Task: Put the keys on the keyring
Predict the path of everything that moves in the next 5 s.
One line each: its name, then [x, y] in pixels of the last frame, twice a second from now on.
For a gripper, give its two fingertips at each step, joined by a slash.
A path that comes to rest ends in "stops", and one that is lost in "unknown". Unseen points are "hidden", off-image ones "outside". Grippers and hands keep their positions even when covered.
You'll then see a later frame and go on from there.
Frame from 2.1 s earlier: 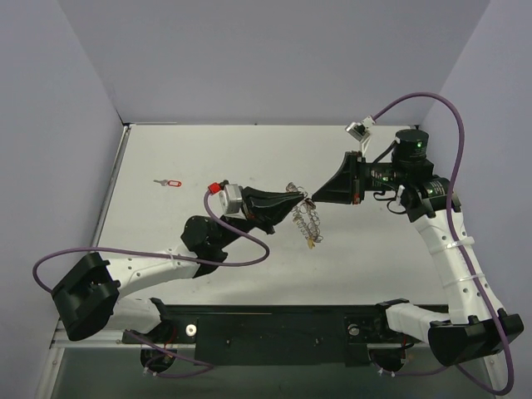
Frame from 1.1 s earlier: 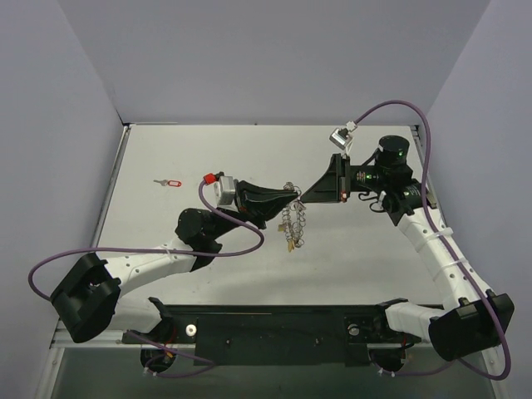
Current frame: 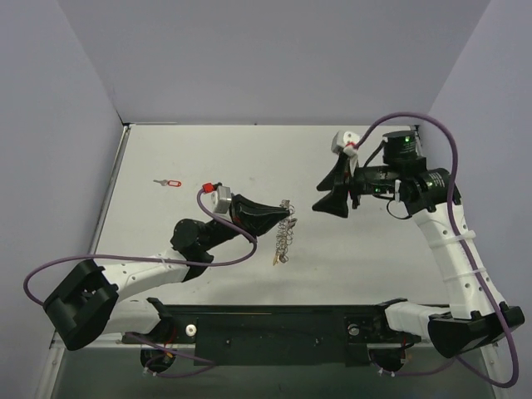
large keyring with small rings and keys: [285, 232] [289, 234] [301, 236] [299, 240] [299, 244] [302, 249] [307, 251] [312, 253] [315, 254] stops
robot's left gripper: [288, 211]/[288, 211] [289, 212]/[289, 212] [300, 217]/[300, 217] [304, 219]/[304, 219] [305, 219]/[305, 219] [286, 212]/[288, 222] [290, 226]/[292, 239] [309, 232]/[311, 241] [315, 233]/[317, 240] [318, 234]/[319, 237] [320, 235]/[320, 236]
robot's right gripper: [314, 205]/[317, 188] [317, 233]/[315, 221] [312, 230]/[310, 217] [307, 224]/[307, 217] [306, 224]/[306, 222] [309, 230]/[309, 227] [319, 240]/[319, 237] stops

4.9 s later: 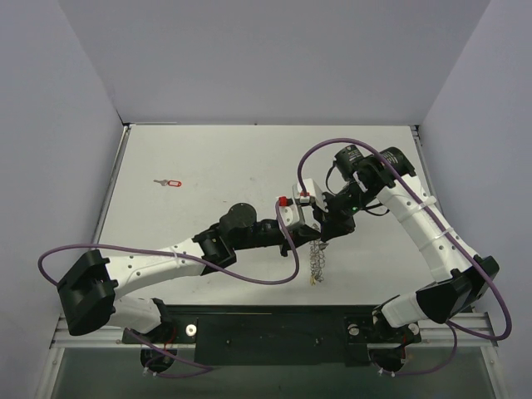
large keyring with small rings and keys: [317, 254] [315, 253] [311, 254] [302, 246] [298, 231] [304, 221] [302, 220] [297, 223] [298, 226] stops
robot's left gripper: [320, 235]/[320, 235] [319, 235]/[319, 237] [319, 237]/[319, 237] [296, 235]/[296, 235] [303, 199]/[303, 199] [304, 200]/[304, 200] [304, 200]/[304, 200] [303, 199]/[303, 199] [301, 196]/[301, 196] [302, 199]/[302, 199] [303, 202]/[303, 202]
robot's right gripper: [322, 240]/[321, 238] [322, 240]/[321, 238] [322, 242]/[321, 237] [324, 237]/[322, 223] [320, 216]/[322, 206] [311, 203]/[312, 199] [309, 203]/[310, 200] [309, 204]/[309, 203] [302, 204]/[302, 203] [313, 199]/[315, 190] [309, 206]/[310, 199]

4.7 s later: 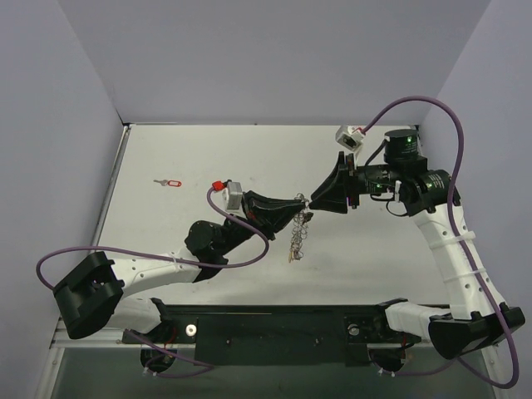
large keyring with small rings and keys: [298, 227] [299, 229] [300, 230] [298, 230] [295, 232] [296, 232] [298, 231] [302, 248] [307, 259] [313, 263] [318, 265]
robot's left gripper: [303, 202]/[303, 202] [304, 203]/[304, 203] [305, 203]/[305, 203] [303, 205]/[303, 205] [302, 205]/[302, 205] [302, 205]/[302, 205] [301, 204]/[302, 206] [284, 202]/[285, 209] [298, 236]/[299, 247] [315, 244]/[316, 251] [318, 240]/[319, 247]
robot's right gripper: [310, 204]/[311, 197] [307, 209]/[308, 203] [305, 208]/[305, 206] [305, 211]/[305, 209] [305, 213]/[305, 210] [304, 211]/[304, 209] [305, 212]/[305, 211] [310, 230]/[311, 228] [323, 248]/[323, 246] stops

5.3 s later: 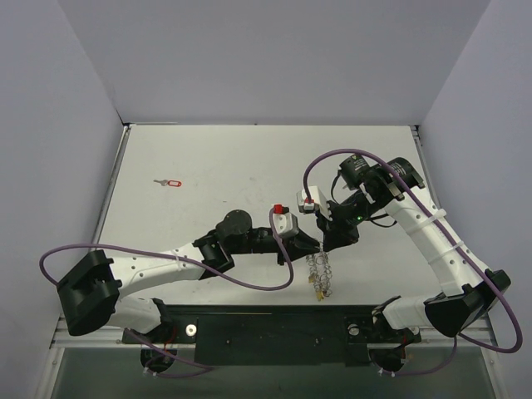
large keyring with small rings and keys: [319, 269] [318, 265] [317, 266] [315, 260] [309, 245] [308, 240] [304, 242] [303, 241] stops
robot's left gripper: [319, 244]/[320, 250] [321, 247]/[321, 252] [322, 249]/[322, 249] [310, 247]/[310, 247] [304, 223]/[304, 223] [306, 221]/[306, 221] [306, 221]/[306, 221] [305, 220]/[305, 220] [305, 220]/[305, 220] [303, 218]/[303, 218] [302, 216]/[302, 216]
robot's right gripper: [324, 250]/[324, 248] [324, 250]/[324, 248] [325, 251]/[325, 249] [328, 243]/[329, 231] [318, 231]/[319, 222] [314, 219]/[316, 213] [312, 217]/[313, 214] [311, 217]/[312, 214] [310, 219]/[312, 217] stops

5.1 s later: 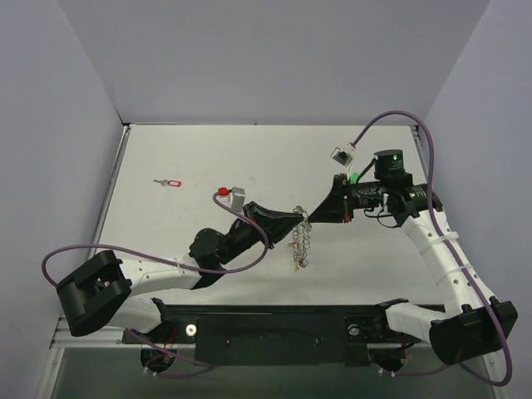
large keyring with small rings and keys: [300, 238] [294, 233] [296, 235] [296, 237] [287, 234] [286, 214] [260, 204] [196, 211] [182, 222] [176, 232] [176, 232]
robot's left gripper: [302, 216]/[302, 216] [298, 212]/[298, 212] [297, 212]/[297, 212] [296, 219]/[296, 219] [287, 214]/[287, 214] [290, 195]/[290, 195] [248, 175]/[248, 175] [187, 203]/[187, 203] [167, 233]/[172, 229] [176, 214]/[195, 206] [174, 202]/[197, 203]
robot's right gripper: [308, 219]/[308, 218] [304, 219]/[304, 218] [303, 214]/[303, 213] [304, 211]/[305, 211] [329, 204]/[334, 202] [351, 225]/[361, 221] [355, 227]/[366, 223] [355, 228]/[365, 223] [352, 231]/[363, 226] [357, 229]/[369, 225] [380, 206]/[398, 208]

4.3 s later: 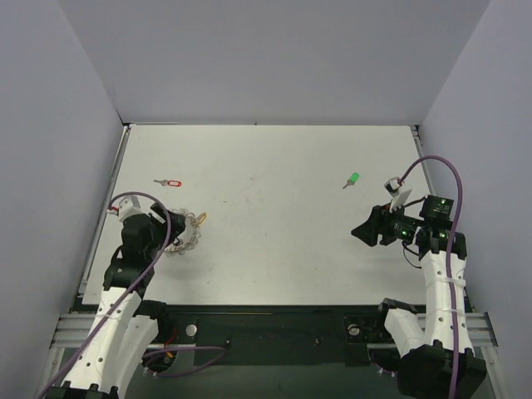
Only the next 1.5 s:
robot's left gripper: [167, 231]/[183, 217] [174, 199]/[197, 198] [174, 207]/[197, 210] [181, 215]/[203, 218]
robot's right gripper: [353, 231]/[364, 226] [376, 205]/[394, 205] [386, 210]/[409, 215] [382, 208]/[402, 217]

